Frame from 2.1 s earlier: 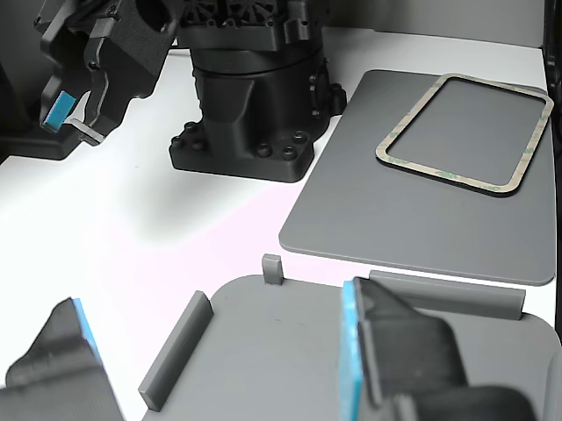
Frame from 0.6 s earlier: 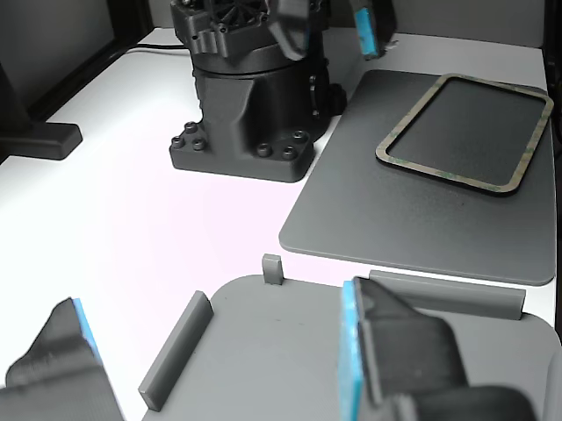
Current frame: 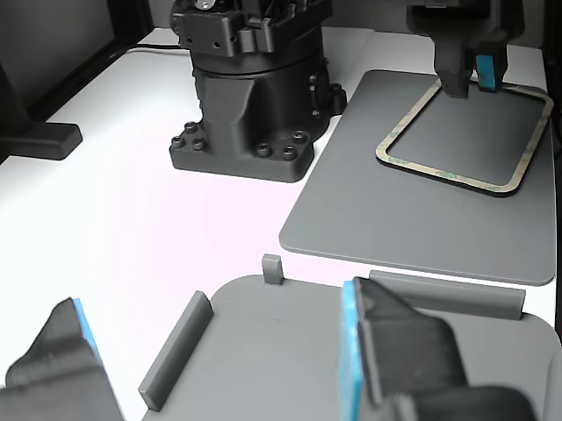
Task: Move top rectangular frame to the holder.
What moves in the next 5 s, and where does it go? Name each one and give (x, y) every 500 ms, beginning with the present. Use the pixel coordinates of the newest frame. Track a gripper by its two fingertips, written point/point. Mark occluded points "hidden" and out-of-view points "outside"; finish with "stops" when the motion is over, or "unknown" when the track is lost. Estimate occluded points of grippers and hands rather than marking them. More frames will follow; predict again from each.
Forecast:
tape-backed rectangular frame: (470, 132) (470, 132) (470, 132) (470, 132) (470, 132) (470, 132) (469, 131) (485, 126) (531, 115) (488, 169) (422, 240)
left gripper: (458, 96)/(489, 90) (458, 133)/(486, 121) (459, 169)/(482, 152) (460, 178)/(481, 161) (460, 187)/(480, 171) (462, 193)/(477, 179) (464, 193)/(473, 183) (464, 179)/(476, 171) (467, 149)/(484, 144) (353, 191)/(377, 191) (211, 252)/(241, 257)

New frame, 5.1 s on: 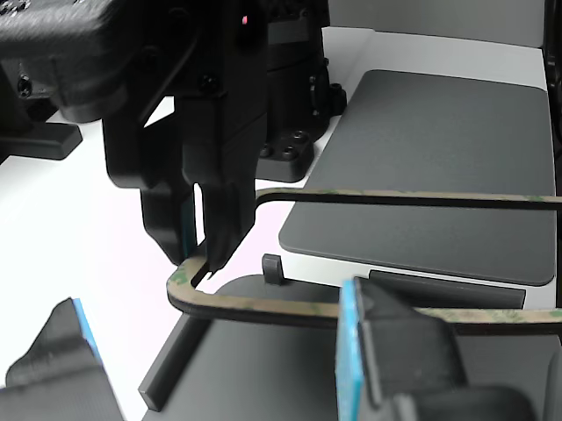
tape-backed rectangular frame: (409, 254) (379, 353) (371, 358) (364, 363) (356, 367) (356, 369) (356, 371) (357, 372) stops
left gripper: (183, 264)/(213, 270) (155, 365)/(182, 373) (151, 365)/(177, 375) (147, 366)/(172, 378) (143, 367)/(168, 381) (145, 369)/(170, 382) (147, 371)/(172, 383) (149, 374)/(174, 385) (149, 377)/(174, 389) stops

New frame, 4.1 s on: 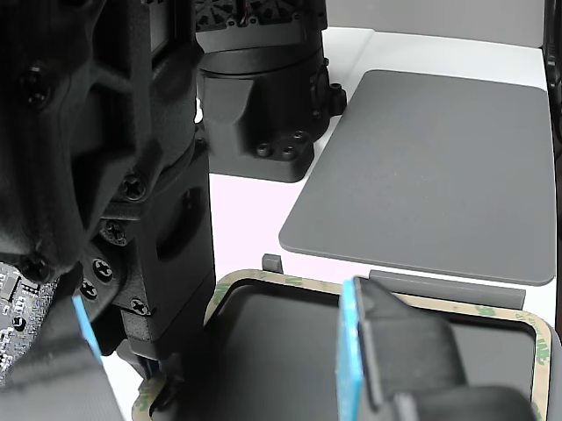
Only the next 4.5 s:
left gripper: (149, 378)/(174, 389) (149, 378)/(175, 389) (149, 379)/(175, 389) (145, 376)/(175, 388) (123, 364)/(172, 381) (100, 351)/(170, 375) (69, 289)/(138, 311) (32, 194)/(88, 209) (14, 121)/(60, 131) (61, 135)/(109, 144)

